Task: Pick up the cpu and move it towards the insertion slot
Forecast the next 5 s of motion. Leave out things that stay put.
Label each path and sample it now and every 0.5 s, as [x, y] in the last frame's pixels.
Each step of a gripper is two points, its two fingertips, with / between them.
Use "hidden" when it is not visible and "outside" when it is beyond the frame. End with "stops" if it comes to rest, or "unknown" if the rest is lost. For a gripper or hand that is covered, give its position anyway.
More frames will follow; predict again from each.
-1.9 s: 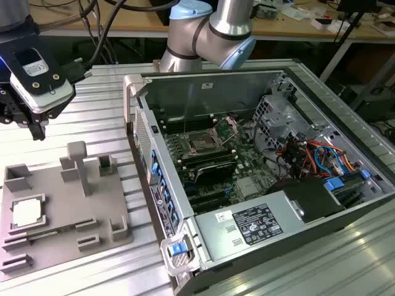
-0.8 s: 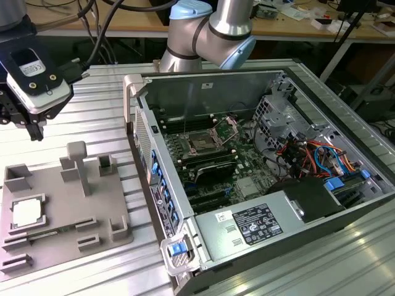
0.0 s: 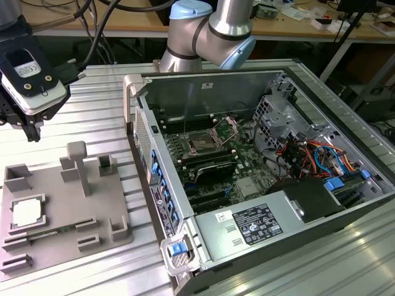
gripper: [38, 137]/[37, 137] [38, 137]/[37, 137] [38, 137]/[37, 137] [35, 138]/[34, 138] [27, 140]/[26, 140] [26, 144]/[26, 144] [27, 147]/[26, 147] [34, 148]/[14, 152] [34, 150]/outside [38, 148]/outside [38, 148]/outside

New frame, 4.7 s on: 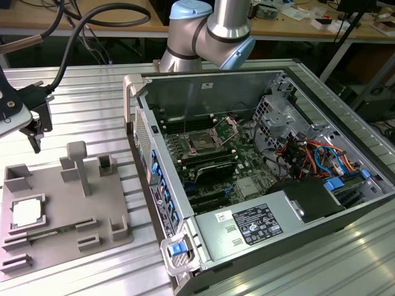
gripper: [38, 148]/outside [38, 148]/outside [38, 148]/outside [39, 149]/outside [43, 150]/outside [46, 151]/outside [44, 156]/outside [42, 161]/outside [42, 166]/outside [43, 170]/outside [44, 174]/outside

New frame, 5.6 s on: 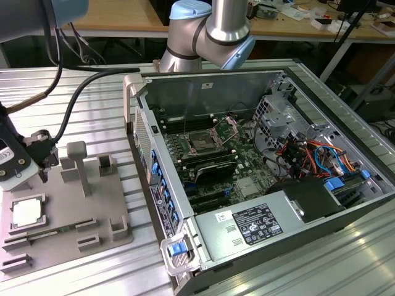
gripper: [45, 177]/outside [46, 179]/outside [46, 179]/outside [46, 180]/outside [48, 184]/outside [49, 187]/outside [50, 187]/outside [50, 188]/outside [50, 188]/outside stops

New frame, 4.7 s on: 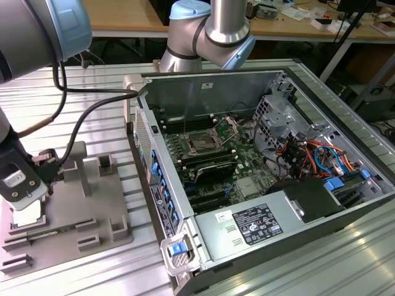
gripper: [51, 190]/outside [52, 192]/[1, 204] [53, 195]/[2, 207] [53, 195]/[2, 207] [55, 195]/outside [54, 199]/[5, 210] [54, 201]/[5, 213] [54, 202]/[5, 214] stops

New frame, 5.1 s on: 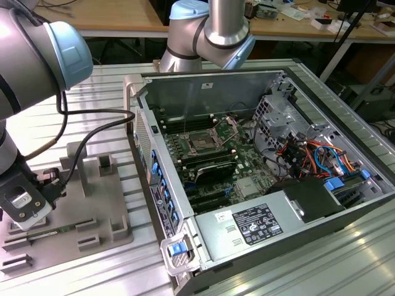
gripper: [54, 205]/[6, 217] [52, 207]/[10, 218] [50, 208]/[13, 218] [50, 208]/[12, 218] [50, 208]/[12, 218] [49, 207]/[12, 218] [49, 207]/[12, 217] [49, 207]/[11, 217] [48, 207]/[11, 217] stops

